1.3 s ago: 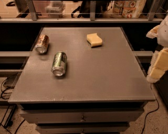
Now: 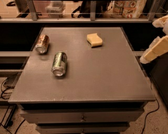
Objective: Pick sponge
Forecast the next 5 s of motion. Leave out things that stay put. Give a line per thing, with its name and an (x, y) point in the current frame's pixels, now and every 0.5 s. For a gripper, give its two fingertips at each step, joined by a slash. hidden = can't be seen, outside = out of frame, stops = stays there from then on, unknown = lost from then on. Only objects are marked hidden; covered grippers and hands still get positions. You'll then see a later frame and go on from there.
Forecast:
yellow sponge: (94, 40) (94, 40) (94, 40) (94, 40) (94, 40) (94, 40) (94, 40) (94, 40) (95, 38) (99, 27) (107, 6)
robot gripper: (143, 62)/(142, 58) (132, 59)/(132, 54) (122, 56)/(122, 51) (110, 52)/(111, 48) (98, 49)/(100, 44) (93, 47)/(95, 41) (89, 46)/(91, 40) (89, 45)/(91, 39) (92, 41)/(93, 37) (96, 29)/(96, 25) (103, 6)/(104, 2)

